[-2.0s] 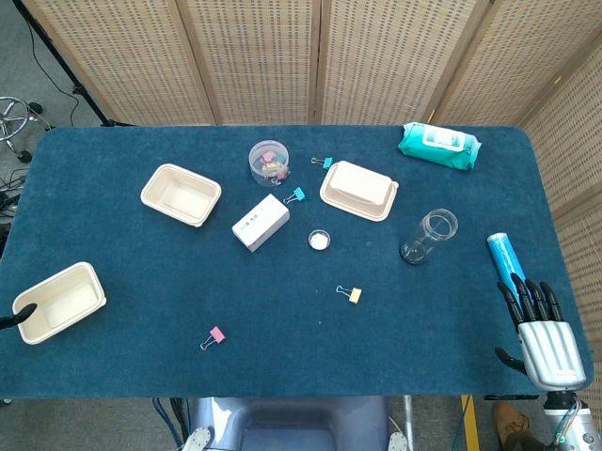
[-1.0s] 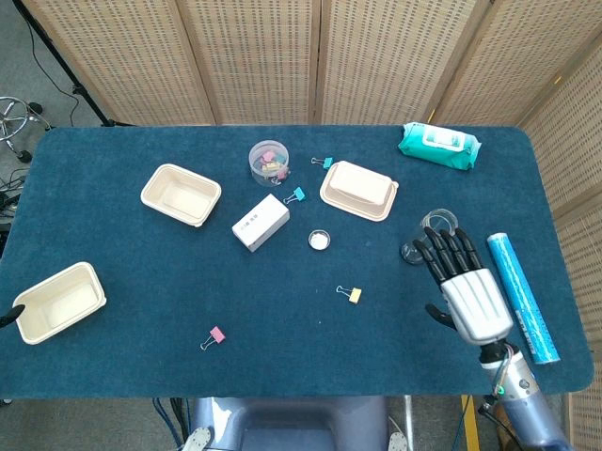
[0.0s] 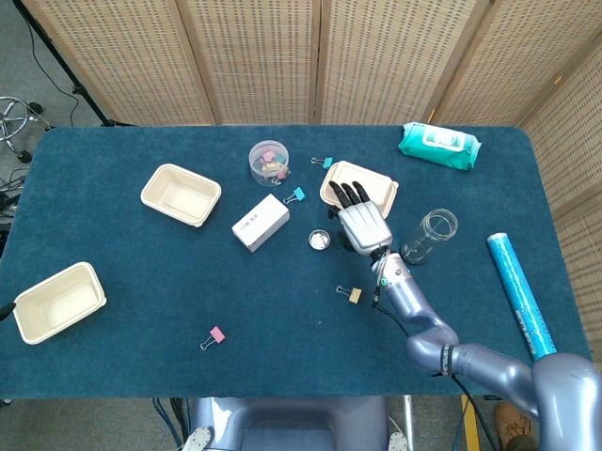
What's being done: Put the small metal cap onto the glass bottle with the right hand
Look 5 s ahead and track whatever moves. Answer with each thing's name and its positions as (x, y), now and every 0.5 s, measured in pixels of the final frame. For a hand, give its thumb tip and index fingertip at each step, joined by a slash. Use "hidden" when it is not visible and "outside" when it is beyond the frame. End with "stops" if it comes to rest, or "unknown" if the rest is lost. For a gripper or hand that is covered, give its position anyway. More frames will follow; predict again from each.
small metal cap: (319, 240) (319, 240) (319, 240) (319, 240) (319, 239) (330, 227) (356, 204) (412, 195) (447, 212) (453, 218) (446, 219)
right robot hand: (340, 234)/(330, 212) (323, 243)/(317, 224) (318, 244)/(313, 229) (316, 242)/(315, 232) (316, 240)/(317, 232) (329, 228)/(330, 220) (358, 203)/(357, 194) (414, 195)/(413, 185) (449, 212)/(449, 202) (455, 219)/(455, 209) (448, 219)/(448, 210)

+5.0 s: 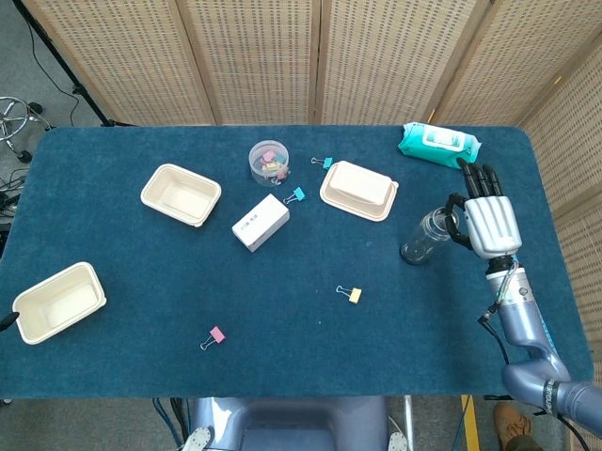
right robot hand: (448, 219)/(449, 210) (444, 221)/(444, 212) (443, 222)/(443, 213) (444, 221)/(438, 210) (443, 222)/(434, 202) (442, 222)/(431, 198) (442, 237)/(429, 216) (448, 241)/(435, 219) (448, 243)/(435, 221) (442, 244)/(432, 224) (441, 243)/(431, 224)

